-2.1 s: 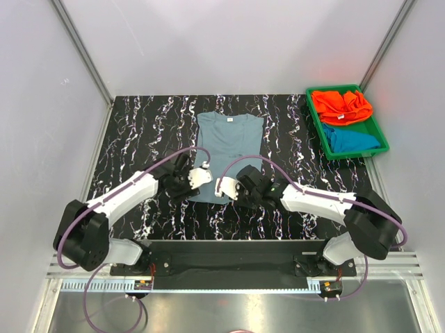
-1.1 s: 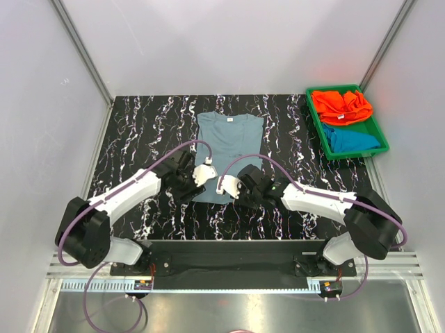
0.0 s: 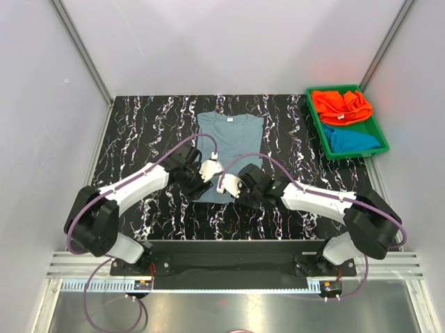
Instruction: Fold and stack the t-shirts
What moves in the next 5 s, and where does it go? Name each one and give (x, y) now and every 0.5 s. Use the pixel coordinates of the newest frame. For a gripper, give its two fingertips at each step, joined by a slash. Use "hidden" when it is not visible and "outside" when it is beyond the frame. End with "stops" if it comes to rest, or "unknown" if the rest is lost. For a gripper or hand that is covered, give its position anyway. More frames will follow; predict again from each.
grey-blue t-shirt: (227, 159) (227, 159) (227, 158) (228, 155) (228, 151) (228, 148) (228, 146) (226, 141) (224, 133) stops
robot's left gripper: (195, 188)/(199, 199) (192, 192)/(197, 203) (192, 194)/(194, 198) (192, 195)/(192, 195) (204, 173)/(204, 173) (200, 172)/(200, 172) (199, 149)/(199, 149) (199, 131)/(199, 131) (191, 110)/(201, 118) (178, 104)/(198, 113) (184, 127)/(202, 125)
robot's right gripper: (244, 199)/(244, 199) (245, 199)/(245, 199) (245, 199)/(245, 199) (252, 192)/(252, 192) (256, 182)/(256, 182) (254, 163)/(254, 163) (254, 143)/(254, 143) (251, 122)/(251, 122) (247, 111)/(247, 111) (249, 115)/(263, 104) (228, 125)/(240, 120)

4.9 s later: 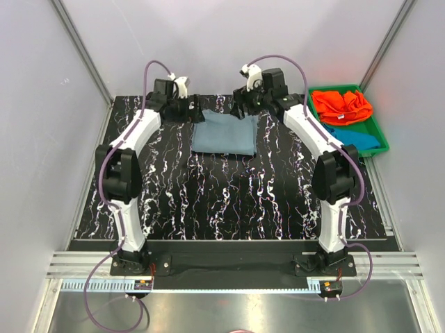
grey-blue t-shirt: (224, 134) (224, 135) (227, 141) (236, 155) (237, 156) (238, 157) (222, 153) (197, 147) (169, 142) (148, 139) (137, 138)
robot's left gripper: (186, 120)/(204, 120) (187, 125)/(202, 122) (187, 135)/(202, 132) (192, 136)/(206, 134) (204, 143)/(216, 138) (221, 151)/(225, 149) (208, 149)/(209, 148) (182, 141)/(183, 140) (149, 134)/(151, 133) (130, 134)/(131, 134) (118, 130)/(120, 130)
robot's right gripper: (231, 113)/(244, 106) (228, 144)/(238, 142) (228, 151)/(238, 151) (235, 166)/(244, 167) (236, 167)/(245, 167) (237, 167)/(247, 167) (237, 164)/(247, 163) (247, 133)/(258, 130) (251, 138)/(263, 135) (257, 140)/(269, 137) (258, 142)/(271, 139)

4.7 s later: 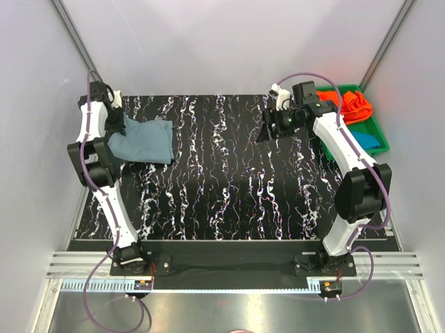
grey-blue t-shirt: (140, 139) (134, 137) (128, 137) (123, 137) (120, 136) stops
robot's left gripper: (123, 135)/(125, 134) (117, 129)/(119, 129) (110, 131)/(112, 131) (107, 133)/(109, 133) (101, 133)/(103, 134) (92, 130)/(111, 134) (113, 103)/(136, 108) (157, 122)/(178, 125) (166, 127)/(186, 134) (172, 136)/(191, 142) (170, 131)/(189, 139)
robot's right gripper: (258, 141)/(271, 138) (259, 142)/(272, 139) (261, 142)/(274, 139) (261, 143)/(274, 140) (261, 143)/(274, 140) (261, 143)/(274, 140) (261, 142)/(275, 139) (294, 120)/(312, 120) (327, 118)/(345, 117) (330, 132)/(349, 131) (329, 126)/(350, 131)

